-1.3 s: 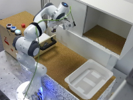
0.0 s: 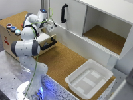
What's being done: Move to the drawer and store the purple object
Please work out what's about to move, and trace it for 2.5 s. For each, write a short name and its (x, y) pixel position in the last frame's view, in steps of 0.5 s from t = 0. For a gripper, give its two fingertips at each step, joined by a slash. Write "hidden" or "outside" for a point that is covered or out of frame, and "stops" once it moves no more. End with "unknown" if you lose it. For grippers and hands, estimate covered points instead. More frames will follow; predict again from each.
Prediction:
small purple object: (38, 35) (38, 39) (39, 41) stops
gripper: (40, 32)/(38, 33) (40, 36)/(38, 37) (41, 34)/(36, 36) (42, 33)/(36, 36) (48, 29)/(41, 32) (53, 27)/(45, 28)

